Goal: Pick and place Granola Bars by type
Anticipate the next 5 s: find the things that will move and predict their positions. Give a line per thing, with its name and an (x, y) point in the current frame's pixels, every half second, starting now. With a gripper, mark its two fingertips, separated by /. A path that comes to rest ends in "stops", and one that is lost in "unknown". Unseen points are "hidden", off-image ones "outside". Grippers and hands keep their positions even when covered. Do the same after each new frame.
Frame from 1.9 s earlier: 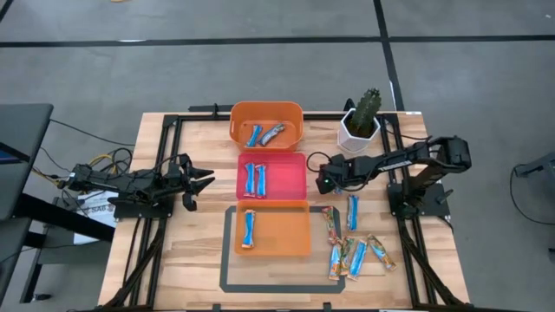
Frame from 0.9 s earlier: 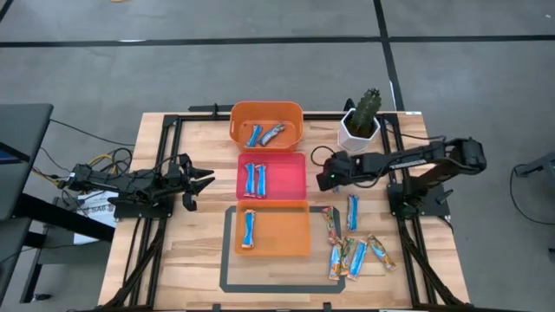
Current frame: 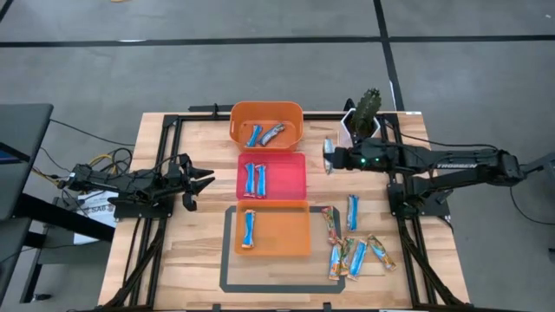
blue granola bar: (329, 156) (306, 159) (294, 167) (281, 174) (271, 180) stops
robot's right gripper: (324, 156)/(326, 156) (302, 159)/(303, 159) (271, 165)/(273, 165) (265, 170)/(268, 170) (270, 179)/(273, 178) (271, 178)/(274, 178) (270, 178)/(276, 177) (275, 169)/(281, 168) (284, 156)/(288, 156) (294, 173)/(297, 171) (325, 196)/(328, 194)

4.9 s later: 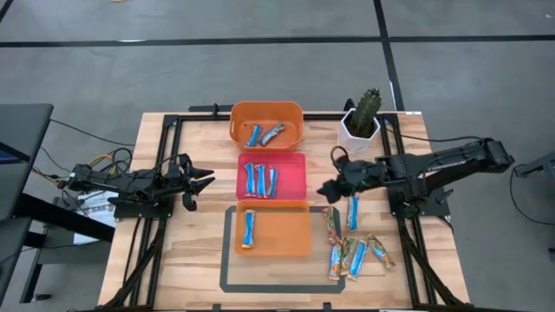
green and red granola bar: (330, 224) (330, 224) (330, 224) (330, 224) (330, 224) (330, 224) (330, 224) (330, 224) (330, 224) (326, 218) (315, 193)
robot's right gripper: (319, 192)/(322, 190) (338, 203)/(342, 202) (334, 207)/(339, 206) (331, 218)/(336, 215) (329, 228)/(334, 224) (330, 227)/(336, 223) (326, 226)/(337, 218) (327, 225)/(335, 220) (330, 223)/(332, 221) (324, 217)/(325, 216) (312, 192)/(312, 191)

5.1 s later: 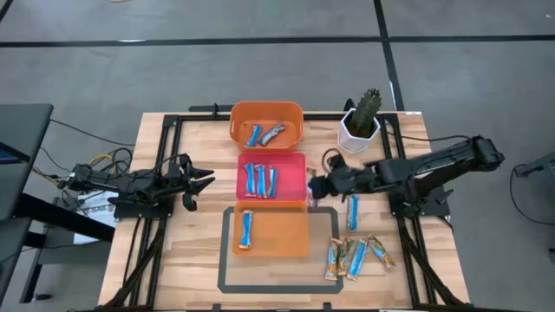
green and red granola bar: (312, 188) (306, 177) (277, 168) (284, 170) (285, 175) stops
robot's right gripper: (310, 185)/(310, 184) (304, 174)/(304, 174) (275, 165)/(276, 165) (282, 167)/(283, 167) (284, 177)/(285, 177) (286, 179)/(289, 178) (285, 177)/(289, 176) (285, 171)/(288, 170) (295, 172)/(298, 171) (330, 203)/(333, 203) (359, 205)/(363, 204)

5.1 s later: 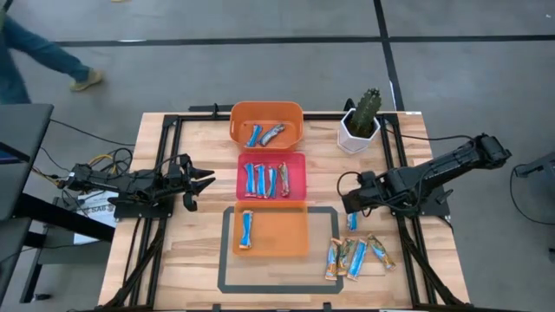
blue granola bar: (352, 212) (352, 212) (352, 212) (351, 212) (351, 212) (328, 198) (310, 182) (297, 165) (285, 147) (271, 128) (271, 119)
robot's right gripper: (359, 204)/(363, 203) (354, 202)/(364, 200) (350, 210)/(362, 206) (346, 214)/(357, 210) (349, 213)/(351, 212) (335, 202)/(336, 202) (303, 173)/(304, 173) (300, 169)/(300, 169) (291, 152)/(291, 152) (266, 122)/(266, 122) (266, 117)/(267, 117)

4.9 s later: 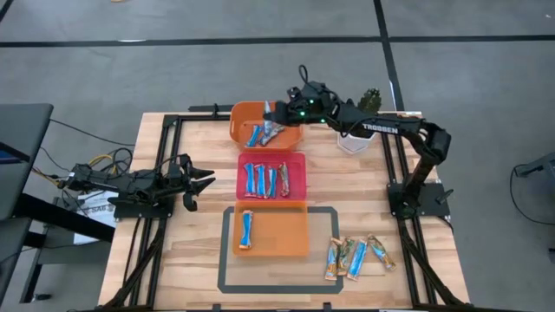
blue granola bar: (267, 120) (285, 117) (286, 121) (287, 124) (286, 124) (284, 129) stops
robot's right gripper: (264, 117)/(265, 117) (283, 117)/(285, 117) (287, 117)/(289, 117) (285, 123)/(286, 122) (286, 122)/(289, 121) (286, 122)/(289, 122) (280, 127)/(284, 126) (269, 151)/(271, 150) (277, 179)/(278, 177) (304, 213)/(305, 211) (321, 233)/(324, 232)

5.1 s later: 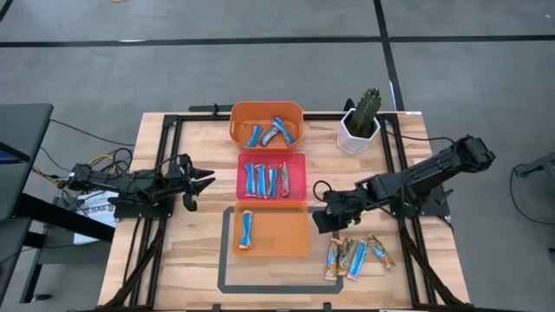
robot's right gripper: (320, 232)/(324, 231) (319, 226)/(322, 225) (324, 227)/(328, 226) (334, 232)/(337, 231) (358, 237)/(362, 236) (385, 237)/(390, 234) (383, 252)/(393, 243) (379, 260)/(387, 251) (378, 256)/(386, 248) (379, 253)/(381, 251) (366, 246)/(368, 245)

